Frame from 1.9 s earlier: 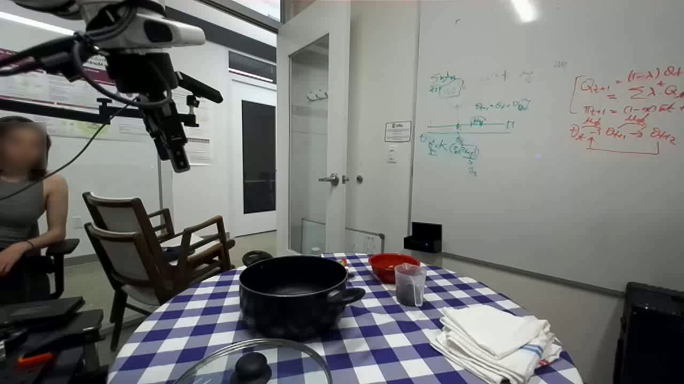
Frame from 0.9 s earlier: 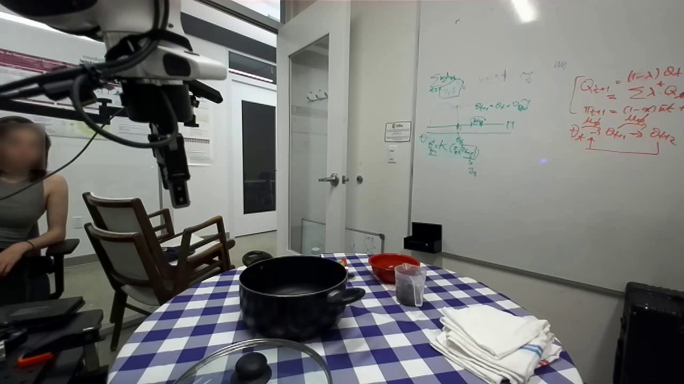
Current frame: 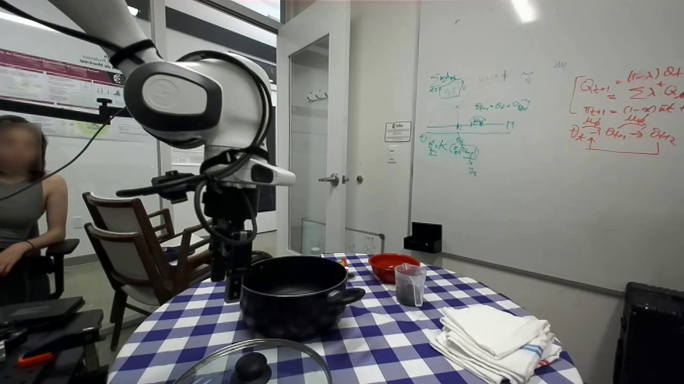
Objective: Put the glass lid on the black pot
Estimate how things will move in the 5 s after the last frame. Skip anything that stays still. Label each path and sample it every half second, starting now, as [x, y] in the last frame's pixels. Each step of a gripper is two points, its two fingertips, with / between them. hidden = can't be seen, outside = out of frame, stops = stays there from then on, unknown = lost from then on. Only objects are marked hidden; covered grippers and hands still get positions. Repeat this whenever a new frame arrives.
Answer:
glass lid with black knob: [251, 378] [251, 378] [251, 378] [251, 378] [251, 378] [251, 378] [251, 378] [254, 376] [266, 361] [297, 290] [309, 241]
gripper: [233, 303]/[219, 284] [244, 339]/[233, 315] [246, 360]/[240, 330] [235, 376]/[233, 342] [239, 382]/[237, 347] outside/[247, 350] outside/[254, 363] [260, 383]/[257, 362] [273, 377]/[262, 356] [318, 264]/[295, 258] [323, 216]/[302, 216]

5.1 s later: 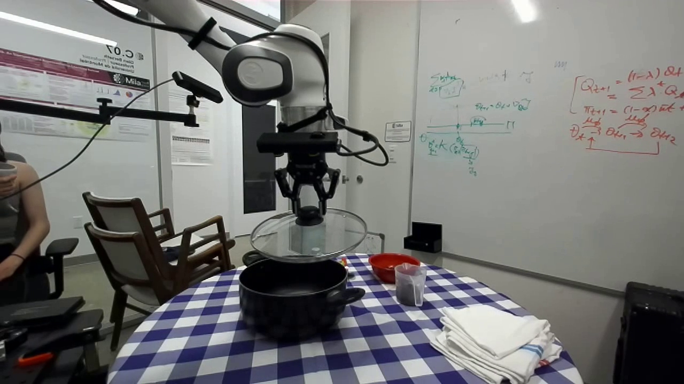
glass lid with black knob: [309, 235] [296, 239] [293, 243] [299, 256] [293, 264] [291, 265] [288, 268] [290, 267] [293, 267] [293, 271] [293, 273]
gripper: [321, 218]/[300, 217] [307, 224]/[287, 223] [304, 228]/[284, 227] [311, 242]/[292, 241] [304, 247]/[285, 247] [302, 248]/[283, 248] [300, 251]/[281, 250] [301, 251]/[282, 250] [304, 250]/[285, 249] stops

